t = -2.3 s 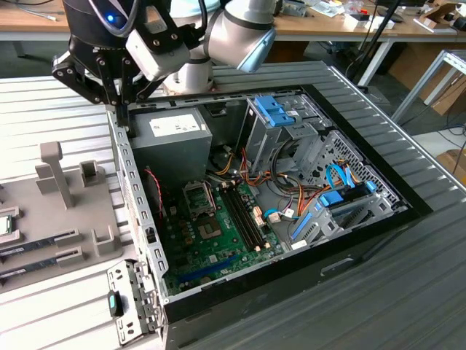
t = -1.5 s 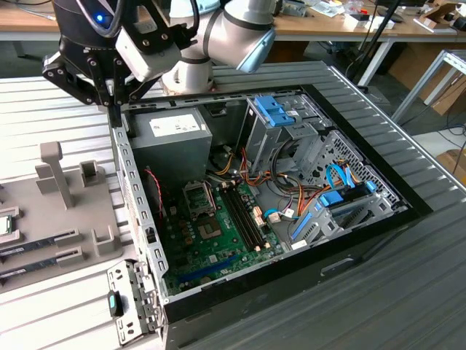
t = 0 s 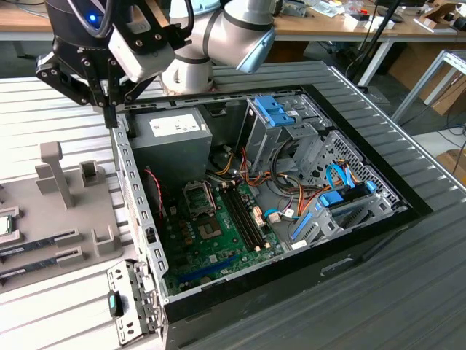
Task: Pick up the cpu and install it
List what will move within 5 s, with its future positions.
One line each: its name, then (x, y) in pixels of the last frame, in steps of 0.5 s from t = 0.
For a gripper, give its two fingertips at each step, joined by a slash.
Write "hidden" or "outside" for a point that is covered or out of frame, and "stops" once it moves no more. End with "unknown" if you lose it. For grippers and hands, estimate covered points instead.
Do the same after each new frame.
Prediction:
gripper: (112, 122)/(111, 122) (109, 122)/(109, 122) (108, 122)/(107, 122) (106, 123)/(106, 123) (105, 123)/(104, 123) (103, 123)/(102, 123) (101, 123)/(101, 123) (99, 123)/(99, 124) (98, 124)/(97, 124) (96, 124)/(95, 124) (94, 124)/(93, 124)

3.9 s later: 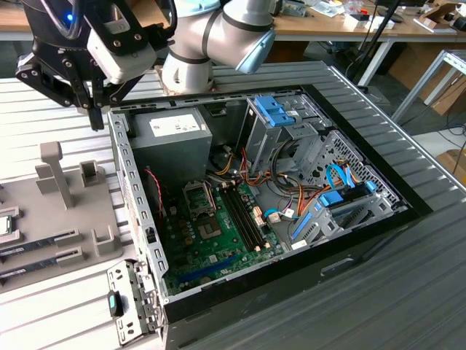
gripper: (98, 124)/(98, 124) (96, 124)/(96, 124) (94, 124)/(93, 124) (92, 124)/(92, 124) (91, 125)/(90, 125) (89, 125)/(88, 125) (87, 125)/(87, 125) (86, 125)/(85, 125) (84, 125)/(83, 125) (82, 126)/(81, 126) (80, 126)/(79, 126)

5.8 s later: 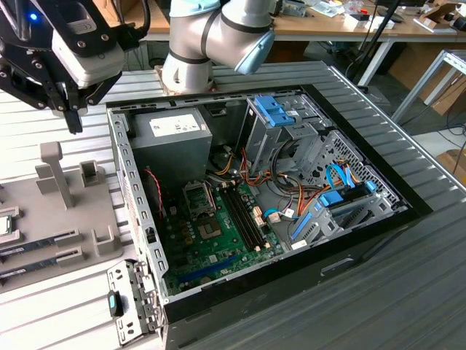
gripper: (77, 126)/(76, 126) (74, 127)/(73, 127) (71, 127)/(71, 127) (69, 127)/(69, 127) (67, 128)/(66, 128) (65, 128)/(64, 128) (61, 128)/(61, 128) (59, 129)/(58, 129) (56, 129)/(55, 129) (53, 129)/(53, 129) (51, 130)/(51, 130)

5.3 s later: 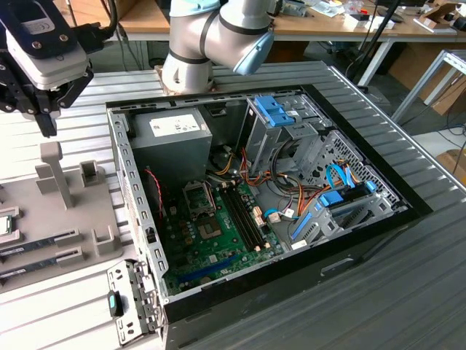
gripper: (50, 130)/(49, 130) (48, 130)/(47, 130) (46, 130)/(45, 130) (44, 131)/(43, 131) (41, 131)/(40, 131) (38, 131)/(37, 131) (35, 132)/(34, 132) (32, 132)/(31, 132) (30, 132)/(29, 132) (27, 133)/(27, 133) (24, 133)/(23, 133)

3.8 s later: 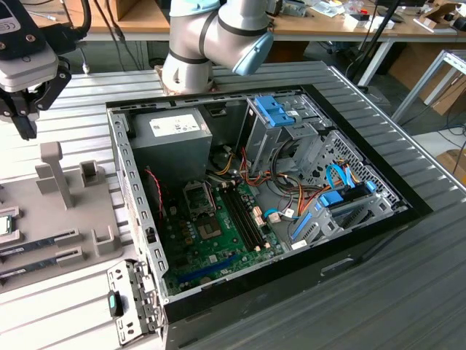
gripper: (30, 132)/(30, 132) (28, 133)/(28, 133) (25, 133)/(25, 133) (22, 133)/(21, 133) (19, 134)/(19, 134) (17, 134)/(16, 134) (15, 134)/(14, 134) (12, 135)/(11, 135) (9, 135)/(9, 135) (5, 136)/(4, 136) (1, 136)/(0, 136)

